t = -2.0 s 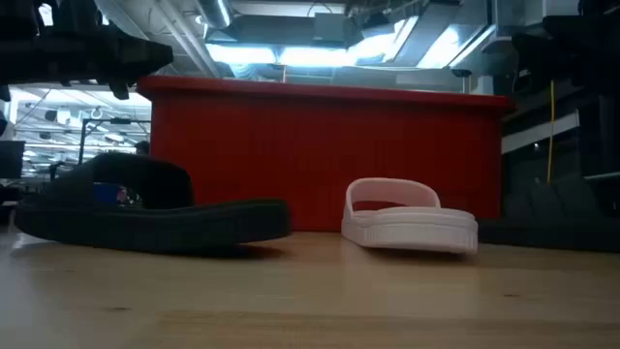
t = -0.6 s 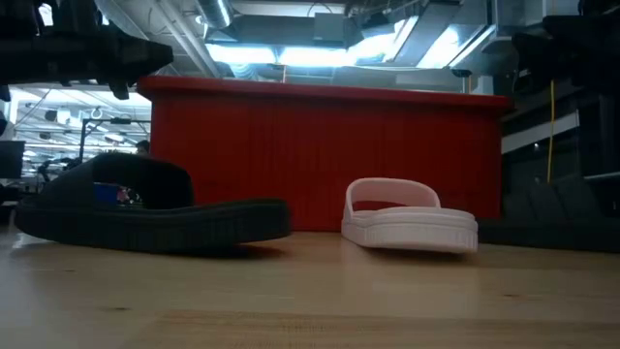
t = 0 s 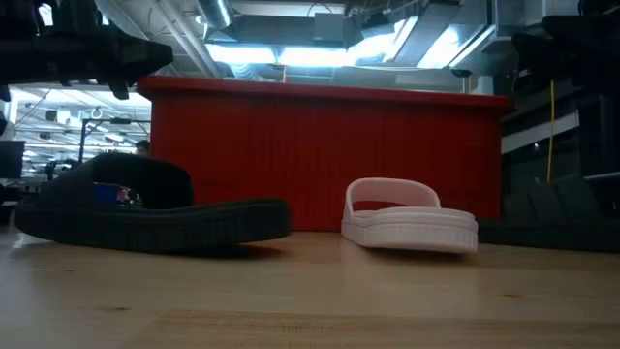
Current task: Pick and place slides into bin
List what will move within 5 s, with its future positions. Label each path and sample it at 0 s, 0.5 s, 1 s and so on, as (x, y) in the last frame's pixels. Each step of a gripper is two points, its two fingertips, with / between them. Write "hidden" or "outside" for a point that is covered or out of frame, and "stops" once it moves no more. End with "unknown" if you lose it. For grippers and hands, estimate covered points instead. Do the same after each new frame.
left gripper: (171, 51)/(171, 58) (171, 51)/(171, 58) (167, 34)/(167, 41) (163, 17)/(163, 24) outside outside outside outside outside outside outside
right gripper: (511, 37)/(512, 43) (492, 52)/(493, 58) (488, 50)/(489, 56) (484, 48)/(485, 53) outside outside outside outside outside outside (474, 3)/(479, 3)

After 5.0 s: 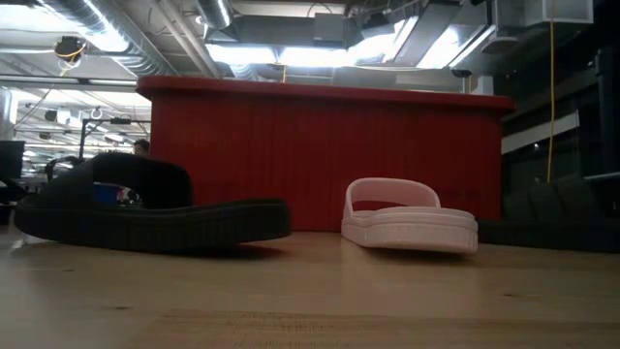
pink slide sandal: hidden hidden hidden hidden hidden hidden hidden (99, 44) (217, 20) (287, 4) (274, 21)

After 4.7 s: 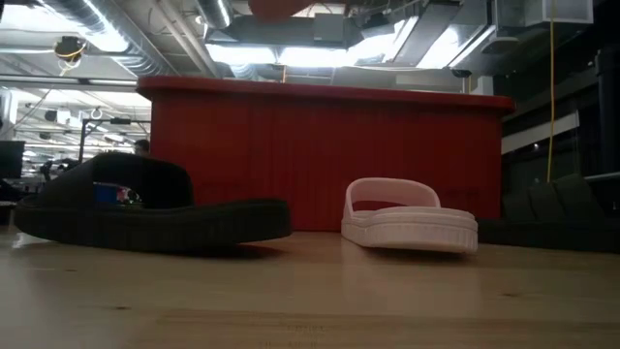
pink slide sandal: (281, 3) (269, 33) (257, 64) hidden hidden hidden hidden hidden hidden hidden hidden
left gripper: outside outside (249, 52)/(258, 52) (241, 106)/(250, 106) (240, 121)/(248, 121) (238, 136)/(247, 136) (237, 147)/(246, 147) (235, 153)/(246, 153) (230, 156)/(246, 156) (225, 149)/(247, 149) (221, 130)/(245, 130)

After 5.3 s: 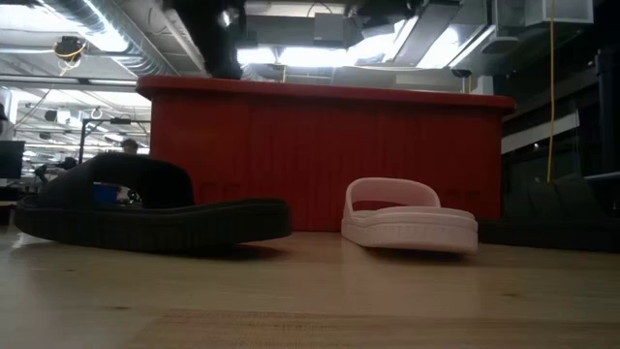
pink slide sandal: (408, 219) (408, 219) (408, 219) (408, 219) (408, 219) (408, 219) (408, 219) (408, 218) (425, 186) (451, 134) (405, 67)
left gripper: (223, 89)/(237, 89) (232, 24)/(241, 25) outside outside outside outside outside outside outside outside outside
right gripper: outside outside outside outside outside (393, 127)/(399, 124) (394, 161)/(399, 157) (406, 200)/(411, 194) (414, 178)/(418, 172) (413, 123)/(417, 117) outside

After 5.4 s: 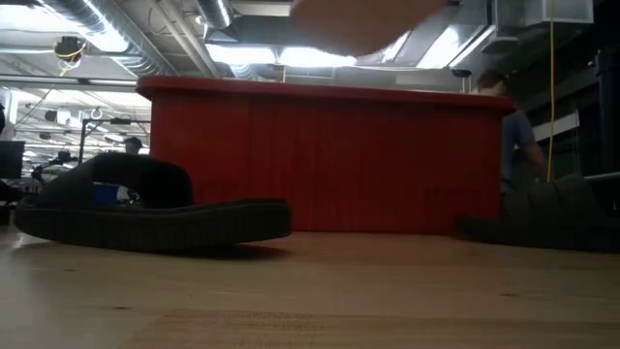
pink slide sandal: (368, 14) (360, 2) (363, 6) (374, 11) (373, 12) (371, 14) (365, 17) (358, 20) (351, 26) (334, 47) (314, 62)
left gripper: outside outside outside outside outside outside outside (323, 11)/(335, 5) (320, 22)/(332, 16) (313, 45)/(325, 37) (297, 56)/(307, 50)

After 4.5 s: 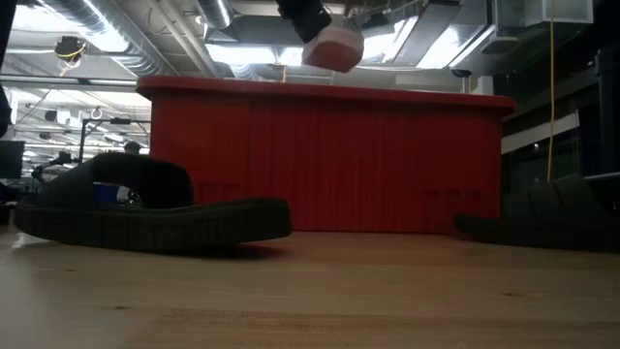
pink slide sandal: (334, 47) (314, 62) (300, 72) (293, 85) (285, 99) hidden hidden hidden hidden hidden hidden
left gripper: (313, 45)/(325, 37) (297, 56)/(307, 50) (283, 70)/(293, 64) (277, 82)/(286, 77) (271, 95)/(280, 90) (254, 116)/(263, 112) (250, 138)/(259, 134) (248, 150)/(257, 147) (245, 163)/(255, 160) (244, 172)/(254, 169) (240, 173)/(260, 168)

